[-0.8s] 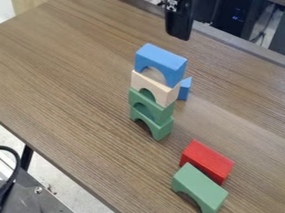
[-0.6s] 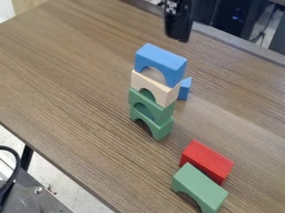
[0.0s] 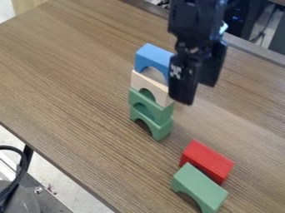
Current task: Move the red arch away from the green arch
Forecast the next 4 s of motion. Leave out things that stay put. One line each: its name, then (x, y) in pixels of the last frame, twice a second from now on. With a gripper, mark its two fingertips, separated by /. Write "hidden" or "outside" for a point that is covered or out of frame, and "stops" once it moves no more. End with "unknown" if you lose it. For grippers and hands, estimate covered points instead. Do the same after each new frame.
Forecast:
red arch block: (207, 162) (207, 162) (207, 162) (207, 162) (207, 162) (215, 162) (225, 156) (234, 141) (240, 130)
black robot gripper: (180, 102)/(206, 84) (199, 131)/(227, 109) (192, 148)/(218, 124) (185, 166)/(210, 139) (178, 183)/(201, 154) (194, 180)/(217, 157) (208, 172)/(230, 153) (220, 157)/(240, 138) (231, 138)/(250, 120)

